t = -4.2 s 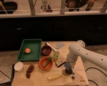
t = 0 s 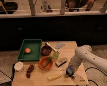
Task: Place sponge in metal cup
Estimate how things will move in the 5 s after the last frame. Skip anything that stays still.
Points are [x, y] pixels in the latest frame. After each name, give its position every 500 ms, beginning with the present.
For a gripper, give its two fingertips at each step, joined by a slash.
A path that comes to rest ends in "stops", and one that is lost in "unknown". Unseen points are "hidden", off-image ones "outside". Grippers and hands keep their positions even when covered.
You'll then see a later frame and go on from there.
blue sponge: [70, 70] [70, 71] [69, 71] [68, 72] [69, 72] stops
robot's right gripper: [71, 69]/[71, 68] [71, 69]/[71, 68] [72, 73]/[67, 68] [74, 76]/[64, 66] [75, 76]/[65, 66] [75, 75]/[65, 65] stops

